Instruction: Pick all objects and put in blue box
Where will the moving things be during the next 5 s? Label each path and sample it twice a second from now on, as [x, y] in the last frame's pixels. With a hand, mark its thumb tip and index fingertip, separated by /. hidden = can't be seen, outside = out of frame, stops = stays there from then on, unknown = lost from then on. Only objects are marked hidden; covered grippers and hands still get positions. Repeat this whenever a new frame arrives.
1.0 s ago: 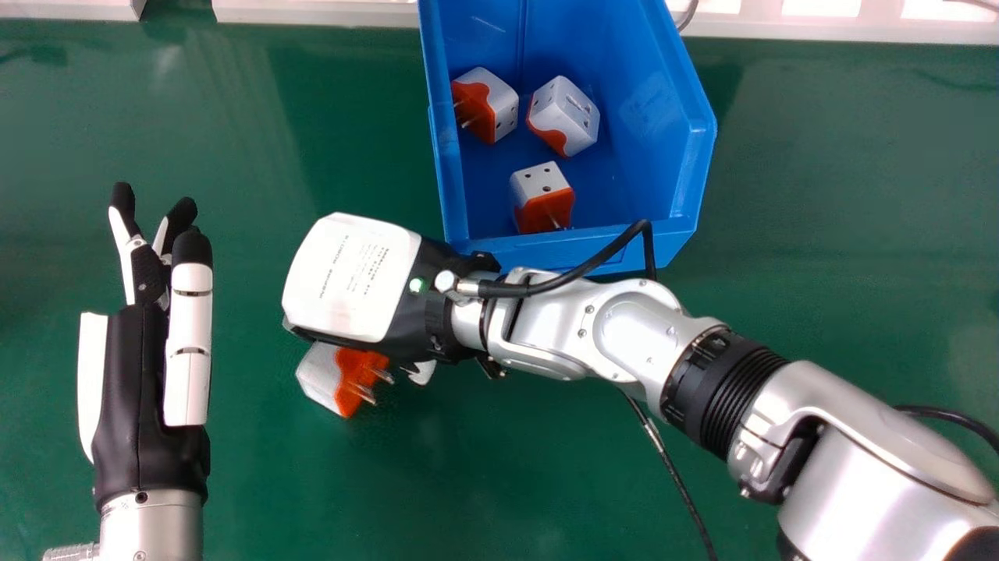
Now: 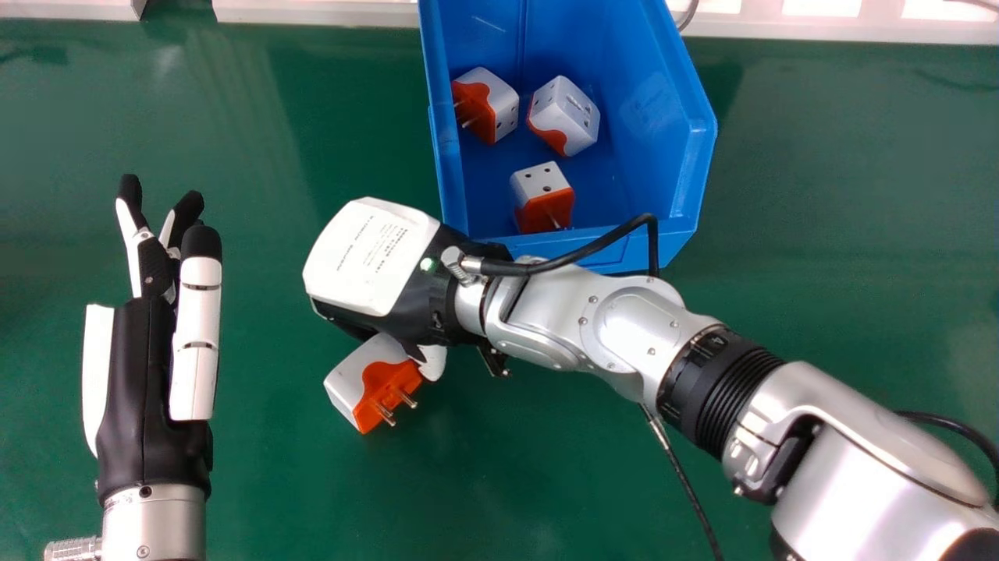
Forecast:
white and orange plug adapter: [373, 383] [368, 380] [368, 380] [368, 380] [362, 379] [369, 380] [374, 381] [421, 346] [540, 233] [553, 110] [519, 124]
left robot hand: [201, 234]/[130, 182] [200, 234]/[128, 182] [200, 234]/[128, 182] [212, 228]/[140, 176] [215, 226]/[142, 173] [211, 225]/[138, 173] [198, 228]/[125, 178] [164, 234]/[94, 193] [161, 236]/[91, 197] [163, 238]/[93, 198] [170, 238]/[100, 198]
right robot hand: [415, 357]/[365, 332] [421, 355]/[368, 327] [435, 415]/[356, 329] [421, 429]/[343, 332] [395, 396]/[337, 350] [403, 396]/[345, 356] [411, 406]/[353, 353] [450, 399]/[398, 310] [553, 300]/[520, 191] [555, 173]/[539, 64] [524, 177]/[503, 84]

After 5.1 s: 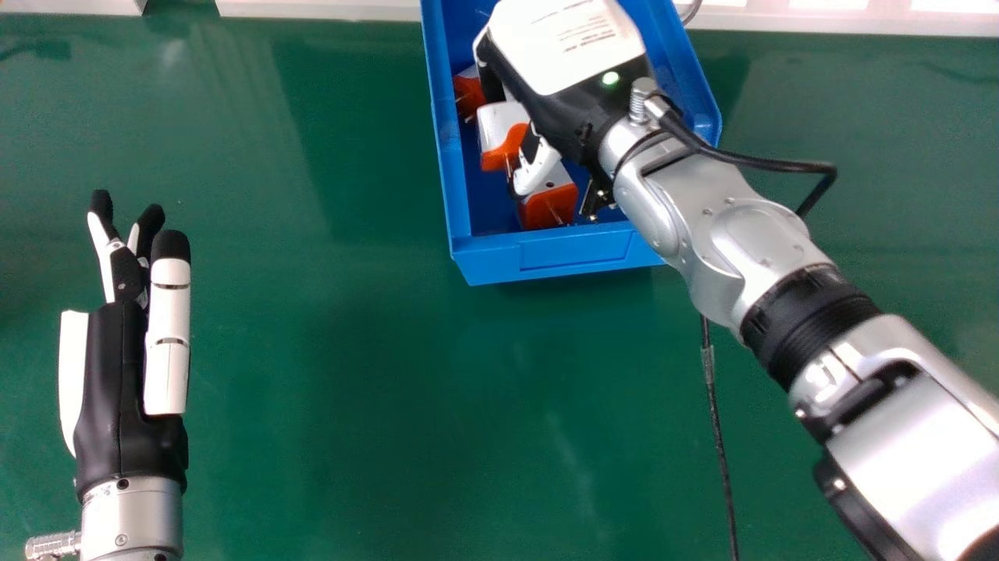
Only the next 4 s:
white and orange plug adapter: [510, 134] [509, 142] [508, 151] [503, 159] [492, 167] [487, 168] [488, 171] stops
left robot hand: [172, 238]/[101, 198] [177, 240]/[106, 199] [181, 242]/[110, 199] [185, 242]/[112, 199] [186, 240]/[112, 196] [162, 248]/[94, 206] [153, 259]/[87, 220] [144, 271]/[80, 235] [134, 282]/[73, 249]
right robot hand: [517, 184]/[493, 95] [514, 185]/[499, 84] [511, 186]/[505, 72] [510, 186]/[502, 49] [512, 184]/[485, 6] [507, 245]/[512, 36] [590, 259]/[617, 78] [673, 273]/[721, 120] [755, 287]/[826, 162]

